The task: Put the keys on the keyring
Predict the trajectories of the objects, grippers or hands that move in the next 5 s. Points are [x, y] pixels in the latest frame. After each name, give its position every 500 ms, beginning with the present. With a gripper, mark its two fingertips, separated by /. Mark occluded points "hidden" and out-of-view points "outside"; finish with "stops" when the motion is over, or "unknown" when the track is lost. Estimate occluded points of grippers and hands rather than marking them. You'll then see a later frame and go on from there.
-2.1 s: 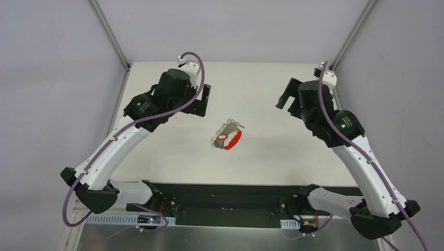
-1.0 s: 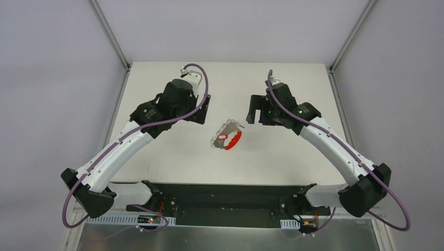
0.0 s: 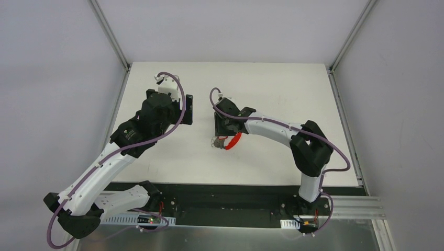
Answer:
key with red tag: [221, 139] [221, 139] [221, 141] [220, 146] [213, 152] [208, 155] [204, 157] stops
robot's left gripper: [166, 104]/[191, 108] [167, 104]/[191, 108] [167, 104]/[191, 108] [167, 104]/[191, 108] [167, 104]/[191, 109] [167, 104]/[191, 109] [166, 102]/[190, 106] [148, 102]/[174, 102] [139, 102]/[165, 99] stops
robot's right gripper: [216, 134]/[224, 134] [216, 136]/[221, 136] [219, 137]/[219, 137] [222, 140]/[222, 140] [212, 152]/[212, 152] [206, 155]/[212, 153] [211, 142]/[217, 140] [210, 142]/[215, 140] [213, 147]/[217, 145] stops

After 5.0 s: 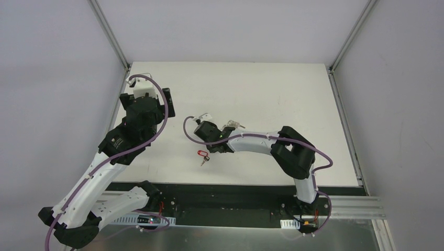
metal keyring holder with red handle: [228, 135] [229, 140] [222, 144] [222, 145] [215, 149] [219, 148] [221, 151] [224, 151] [220, 151] stops
robot's left gripper: [140, 102]/[166, 99] [139, 102]/[166, 99] [142, 102]/[168, 100] [155, 102]/[181, 104] [183, 107]/[203, 116] [205, 119]/[214, 133] [213, 125]/[216, 136] [217, 131]/[217, 137] [219, 132]/[218, 137] [219, 134]/[219, 134] [220, 134]/[220, 134]
robot's right gripper: [213, 146]/[215, 145] [218, 144]/[218, 144] [219, 134]/[219, 134] [224, 133]/[224, 133] [222, 134]/[222, 134] [223, 135]/[223, 135] [223, 136]/[223, 136] [222, 137]/[222, 137] [221, 134]/[221, 134] stops

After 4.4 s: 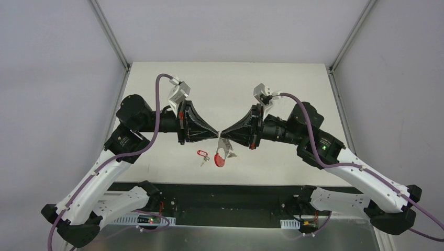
metal keyring holder with red handle: [223, 151] [221, 153] [218, 156] [224, 158] [222, 159] [218, 155] [216, 152] [218, 150] [212, 147] [212, 146] [217, 150]
robot's left gripper: [219, 134]/[219, 134] [220, 133]/[220, 134] [220, 138]/[220, 138] [220, 141]/[220, 141] [217, 142]/[217, 142] [212, 139]/[212, 139] [212, 129]/[212, 130] [212, 127]/[212, 128] [213, 126]/[213, 127] [213, 127]/[213, 127] [215, 128]/[214, 131]
robot's right gripper: [221, 134]/[221, 134] [221, 135]/[222, 131] [228, 135]/[230, 129] [225, 141]/[227, 137] [222, 139]/[223, 137] [219, 138]/[220, 135] [218, 137]/[218, 133] [215, 135]/[216, 131] [215, 133]/[215, 130] [214, 131]/[214, 131] [216, 134]/[216, 134]

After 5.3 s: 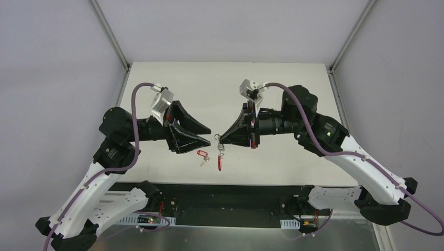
metal keyring holder with red handle: [220, 154] [218, 170] [221, 167] [220, 167] [214, 167] [216, 166] [212, 159] [208, 146] [195, 146] [199, 141] [200, 144]
robot's left gripper: [212, 131]/[211, 141] [217, 139]/[216, 146] [218, 146]/[216, 151] [218, 147]/[217, 151] [218, 148]/[217, 150] [218, 148]/[218, 148] [209, 143]/[209, 143] [204, 127]/[204, 127] [195, 120]/[195, 121] [192, 121]/[192, 121] [190, 122]/[190, 123]
robot's right gripper: [220, 140]/[220, 140] [222, 157]/[222, 157] [222, 156]/[222, 156] [219, 153]/[219, 153] [219, 153]/[219, 152] [219, 153]/[219, 152] [227, 148]/[229, 139] [219, 147]/[220, 137] [209, 139]/[211, 129] [206, 135]/[207, 125] [197, 133]/[197, 125]

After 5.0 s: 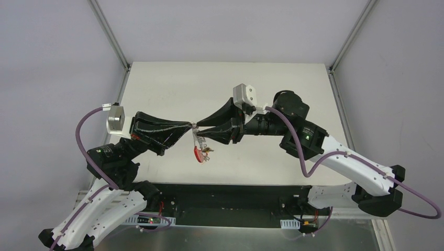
metal keyring holder with red handle: [200, 144] [194, 150] [195, 151] [206, 152] [211, 163] [214, 170] [234, 163] [238, 163] [239, 163] [239, 162] [238, 166]
robot's left gripper: [190, 122]/[190, 123] [190, 123]/[190, 123] [189, 123]/[189, 123] [191, 131]/[191, 140] [206, 137]/[206, 144] [206, 141]/[206, 149] [205, 138]/[213, 143] [202, 148]/[211, 148] [201, 157]/[209, 156] [204, 152]/[210, 151] [205, 153]/[210, 152]
robot's right gripper: [196, 133]/[196, 125] [193, 130]/[193, 127] [191, 128]/[191, 128] [205, 138]/[205, 138] [211, 153]/[211, 153] [215, 156]/[215, 156] [238, 155]/[238, 155] [246, 153]/[246, 153] stops

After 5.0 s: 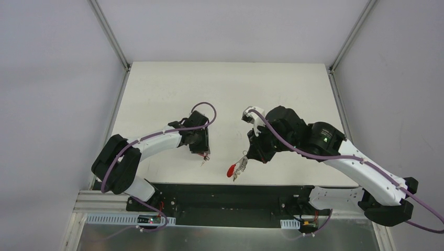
metal keyring holder with red handle: [238, 166] [243, 166] [245, 165] [243, 166] [234, 164] [234, 158] [231, 155] [224, 152] [217, 150] [214, 149] [213, 150]
key with red tag: [204, 157] [204, 157] [205, 157] [208, 145] [211, 133] [215, 135] [214, 142] [213, 145] [213, 143] stops
robot's left gripper: [205, 153]/[210, 152] [206, 152]/[209, 152] [208, 153]/[208, 152] [211, 141]/[211, 141] [213, 125]/[213, 125] [215, 126]/[215, 126] [214, 135]/[214, 135] [214, 137]/[214, 137] [215, 134]/[215, 134] [214, 132]/[214, 132] [213, 130]/[213, 131]
robot's right gripper: [248, 155]/[248, 155] [248, 155]/[248, 155] [248, 156]/[248, 156] [249, 156]/[249, 156] [243, 154]/[243, 154] [239, 149]/[239, 149] [235, 144]/[235, 144] [223, 138]/[223, 138] [218, 136]/[218, 136] stops

